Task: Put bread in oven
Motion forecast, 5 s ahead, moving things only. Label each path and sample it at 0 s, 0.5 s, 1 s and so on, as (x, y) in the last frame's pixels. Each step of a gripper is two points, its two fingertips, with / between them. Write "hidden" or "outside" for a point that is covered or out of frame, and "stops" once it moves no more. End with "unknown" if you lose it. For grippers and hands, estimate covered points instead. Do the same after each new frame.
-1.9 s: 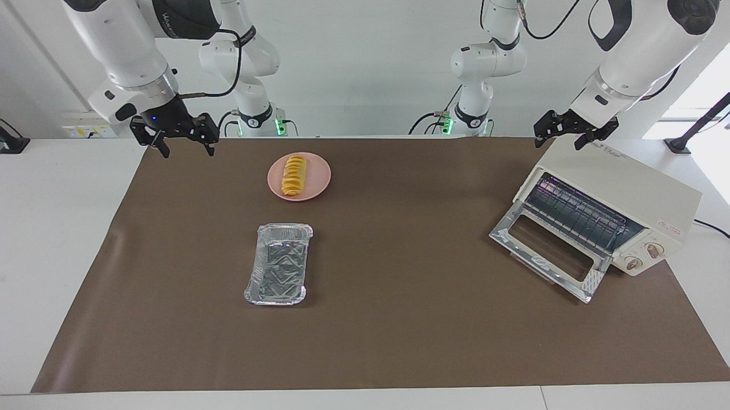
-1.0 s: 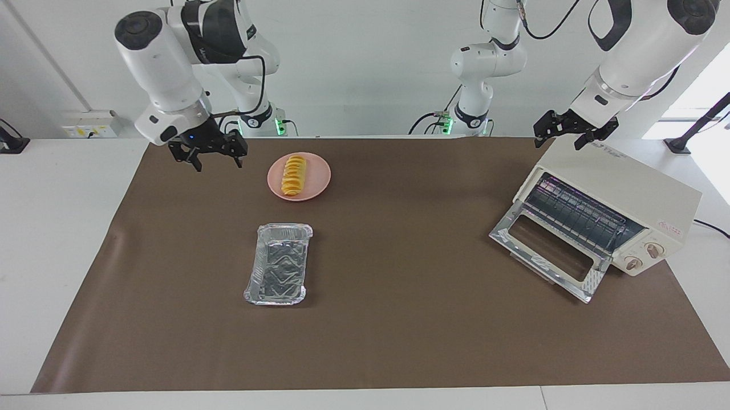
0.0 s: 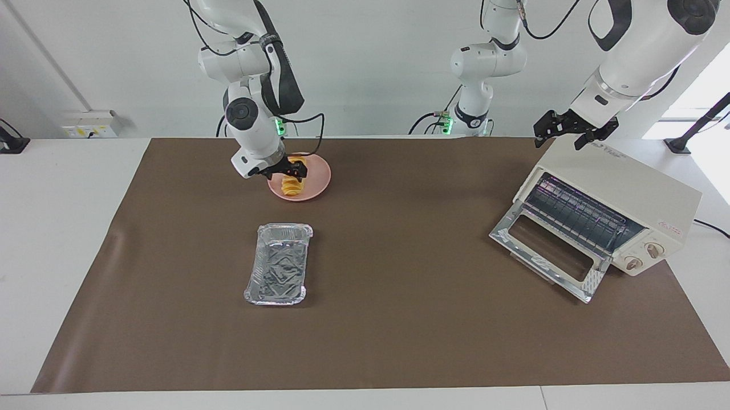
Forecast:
ridged yellow bread loaf: (294, 175) (294, 175) (294, 175) (294, 176) (294, 177) (288, 178) (282, 221) (286, 253) (289, 262) stops
robot's right gripper: (272, 178)/(299, 180) (275, 176)/(299, 179) (283, 177)/(302, 180) (287, 180)/(298, 182) (291, 181)/(293, 182) (288, 177)/(290, 177) (279, 221)/(281, 221) (282, 259)/(284, 259) (286, 269)/(288, 269) (273, 272)/(289, 271) (245, 261)/(279, 259)

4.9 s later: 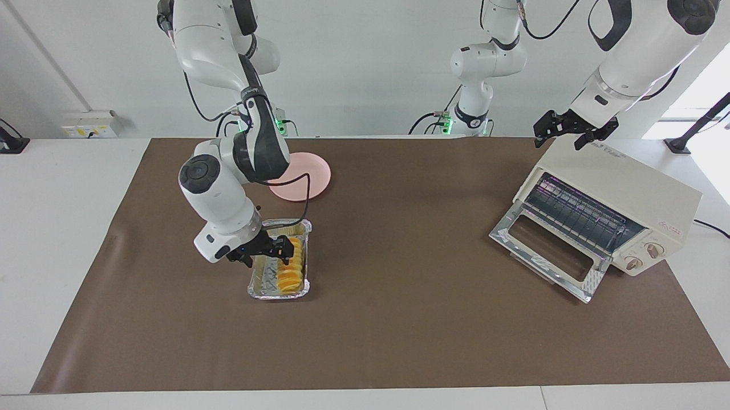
ridged yellow bread loaf: (290, 264) (290, 264) (290, 264) (295, 269) (332, 264) (394, 253) (420, 254) stops
aluminium foil tray: (281, 260) (281, 260) (281, 260) (288, 263) (328, 257) (391, 247) (418, 248) stops
robot's left gripper: (540, 145)/(577, 146) (540, 145)/(577, 146) (540, 145)/(577, 146) (540, 145)/(577, 146) (540, 145)/(577, 146) (540, 145)/(577, 146) (540, 145)/(577, 146) (542, 148)/(580, 149) (506, 174)/(544, 175) (426, 228)/(462, 230) (394, 236)/(427, 237)
robot's right gripper: (248, 263)/(282, 261) (241, 257)/(272, 256) (258, 255)/(264, 255) (262, 257)/(262, 257) (324, 244)/(325, 244) (382, 241)/(382, 241) (397, 243)/(398, 243) (382, 242)/(401, 240) (314, 220)/(351, 215) (230, 185)/(271, 178) (199, 170)/(238, 167)

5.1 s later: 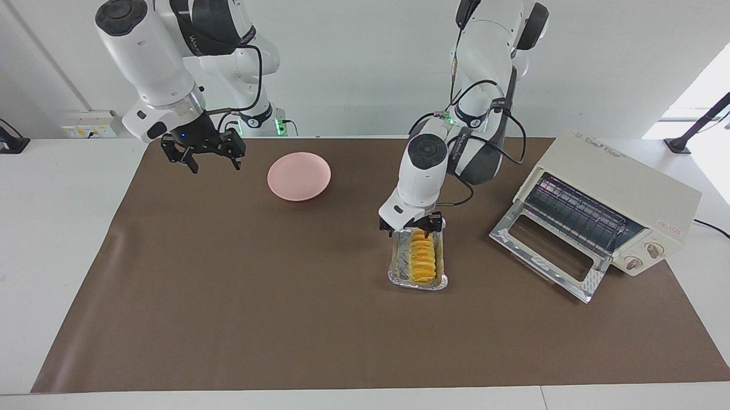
ridged yellow bread loaf: (422, 256) (422, 256) (422, 256) (422, 256) (426, 254) (431, 251) (528, 243) (576, 236) (577, 226) (580, 218) (583, 216)
aluminium foil tray: (419, 251) (419, 251) (419, 251) (419, 251) (424, 249) (429, 246) (524, 241) (574, 235) (576, 224) (580, 218) (583, 216)
robot's left gripper: (392, 236)/(425, 237) (384, 238)/(416, 237) (381, 242)/(412, 239) (380, 242)/(406, 238) (399, 245)/(400, 245) (425, 239)/(425, 239) (502, 242)/(502, 241) (546, 242)/(547, 242) (549, 230)/(549, 230) (556, 224)/(556, 224) (562, 220)/(563, 220)
robot's right gripper: (197, 170)/(237, 167) (188, 165)/(228, 163) (178, 157)/(219, 154) (175, 156)/(217, 153) (178, 155)/(219, 152) (181, 155)/(221, 151) (181, 155)/(221, 151) (172, 157)/(214, 154) (173, 157)/(214, 154) (173, 157)/(214, 154) (181, 157)/(222, 152)

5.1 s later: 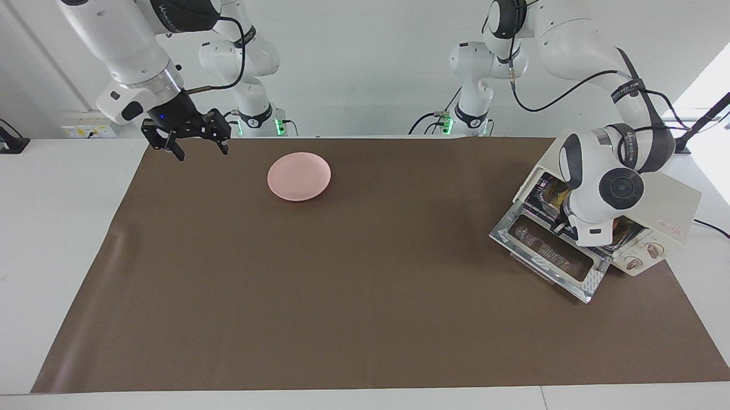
robot's left gripper: (562, 220)/(563, 220) (562, 222)/(563, 221) (562, 224)/(567, 218) (554, 235)/(576, 212) (562, 240)/(586, 216) (584, 208)/(616, 187) (593, 159)/(630, 145) (574, 154)/(611, 147) (562, 140)/(599, 135) (553, 138)/(589, 134) (553, 142)/(589, 138)
robot's right gripper: (183, 157)/(224, 152) (185, 157)/(225, 151) (185, 157)/(225, 151) (181, 157)/(223, 152) (174, 158)/(217, 155) (174, 158)/(217, 155) (168, 146)/(210, 144) (164, 144)/(206, 142) stops

